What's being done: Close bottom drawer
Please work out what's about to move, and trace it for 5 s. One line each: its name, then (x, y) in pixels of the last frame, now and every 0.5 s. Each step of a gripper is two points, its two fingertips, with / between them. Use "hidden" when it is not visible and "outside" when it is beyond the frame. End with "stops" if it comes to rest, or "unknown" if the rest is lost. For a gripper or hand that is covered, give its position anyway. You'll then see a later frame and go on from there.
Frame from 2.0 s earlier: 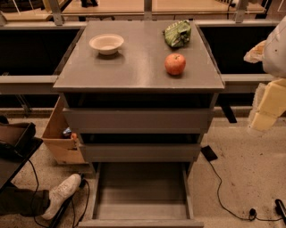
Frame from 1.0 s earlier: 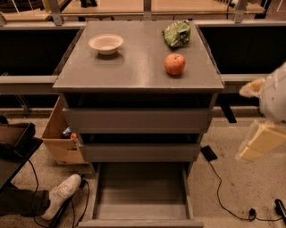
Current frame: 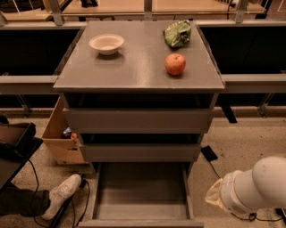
robot gripper with yellow fingers: (206, 197)/(206, 200) (201, 208)/(201, 211) (197, 214)/(197, 218) (193, 217)/(194, 221) (189, 219)/(189, 222) (187, 220)/(187, 223) outside outside outside outside (159, 223)/(159, 225)

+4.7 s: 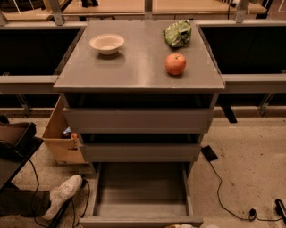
grey drawer: (141, 195) (141, 191) (141, 189) (141, 187) (141, 183) (141, 179) (140, 175) (141, 175) (141, 175) (141, 174) (141, 171)
robot gripper with yellow fingers: (163, 226)/(163, 226) (157, 221)/(157, 223) (156, 218)/(156, 221) (157, 215)/(157, 218) (158, 208)/(158, 211) (157, 196)/(157, 199) (156, 187)/(156, 189) (157, 187)/(157, 189) (157, 187)/(157, 189) (158, 184)/(157, 193) (161, 175)/(157, 206)

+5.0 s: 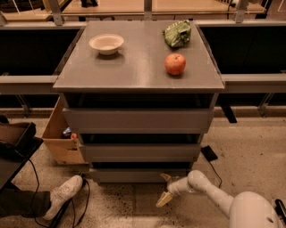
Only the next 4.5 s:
robot gripper with yellow fingers: (161, 175)/(157, 206) (160, 176)/(156, 201) (158, 176)/(155, 193) (155, 176)/(154, 183) (154, 177)/(154, 180) (160, 177)/(160, 180) (182, 170)/(182, 173) (197, 159)/(197, 163) (197, 157)/(197, 163) (199, 160)/(199, 169)

